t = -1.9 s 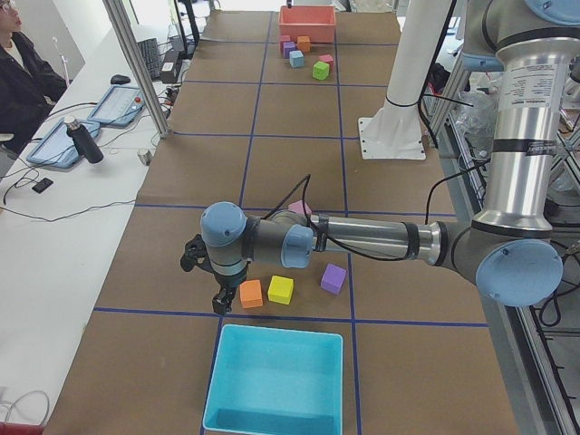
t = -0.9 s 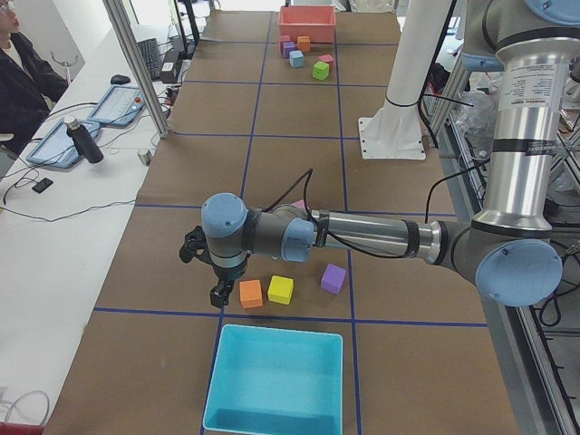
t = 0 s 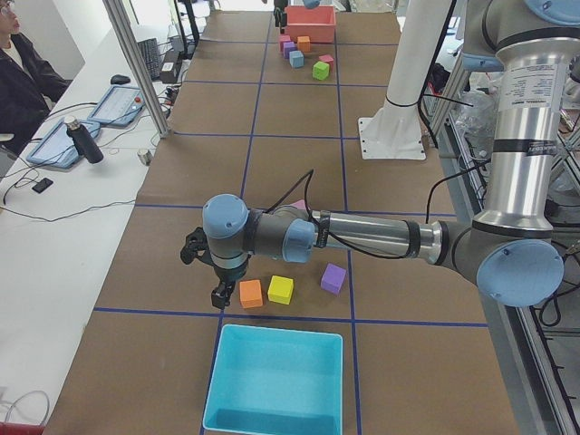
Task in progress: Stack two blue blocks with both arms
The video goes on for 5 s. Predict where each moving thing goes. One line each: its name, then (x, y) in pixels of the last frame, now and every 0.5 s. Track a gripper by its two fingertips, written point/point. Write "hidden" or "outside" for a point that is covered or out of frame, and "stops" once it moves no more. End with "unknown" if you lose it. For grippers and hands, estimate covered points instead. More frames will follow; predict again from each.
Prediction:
light blue block: (296, 59) (296, 59) (296, 59) (296, 59) (296, 59) (295, 62) (291, 85) (286, 107) (284, 126) (289, 131) (290, 132)
robot's right gripper: (282, 35)/(278, 28) (285, 51)/(282, 43) (294, 58)/(290, 50) (300, 61)/(296, 52) (300, 63)/(297, 57) (298, 62)/(295, 57) (278, 71)/(276, 66) (277, 104)/(278, 97) (286, 132)/(287, 124) (291, 136)/(292, 127) (290, 135)/(291, 124)

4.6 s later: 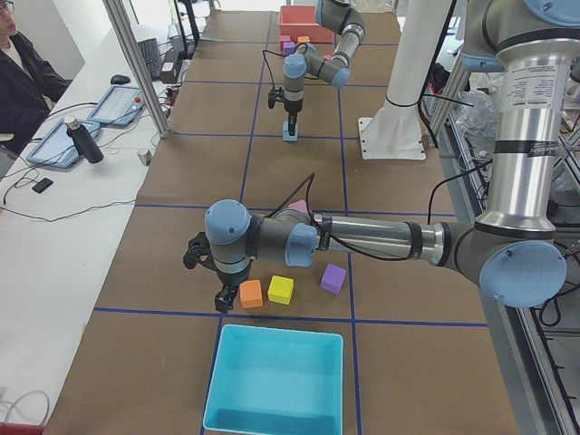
robot's left gripper: (229, 306)/(244, 276) (229, 306)/(244, 276) (219, 297)/(236, 268) (209, 284)/(226, 256) (209, 280)/(227, 252) (222, 262)/(236, 237) (239, 247)/(254, 225) (252, 249)/(267, 229) (262, 250)/(276, 231) (266, 255)/(280, 236) (269, 255)/(279, 242)
robot's right gripper: (291, 136)/(292, 127) (289, 134)/(291, 121) (271, 98)/(272, 86) (259, 46)/(258, 35) (275, 13)/(271, 4) (290, 4)/outside (292, 4)/outside stops

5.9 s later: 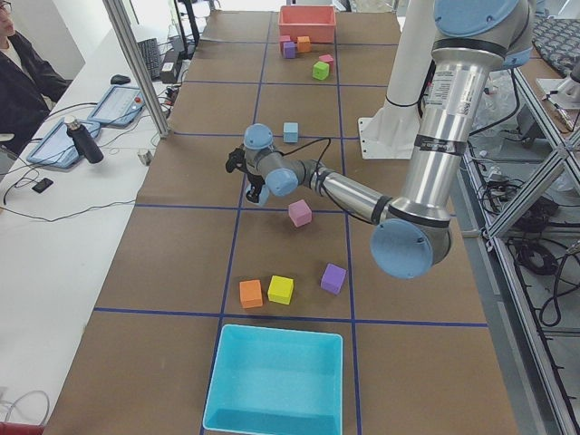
light blue block: (258, 194) (265, 142) (273, 130) (282, 121) (288, 118) stops
robot's left gripper: (255, 197)/(261, 186) (264, 148)/(267, 138) (280, 126)/(280, 117) (287, 123)/(287, 115) (289, 126)/(289, 117) (290, 127)/(290, 117) (292, 128)/(293, 116) (290, 121)/(291, 106) (272, 129)/(276, 114) (242, 182)/(253, 164) (227, 264)/(243, 239)

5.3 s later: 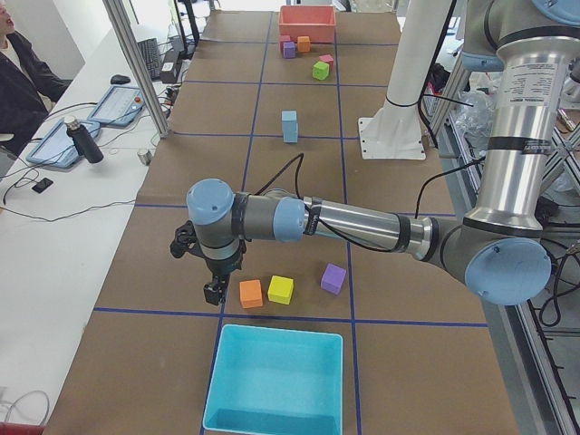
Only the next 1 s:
robot's left gripper: (222, 300)/(238, 270) (237, 325)/(252, 293) (242, 328)/(256, 296)

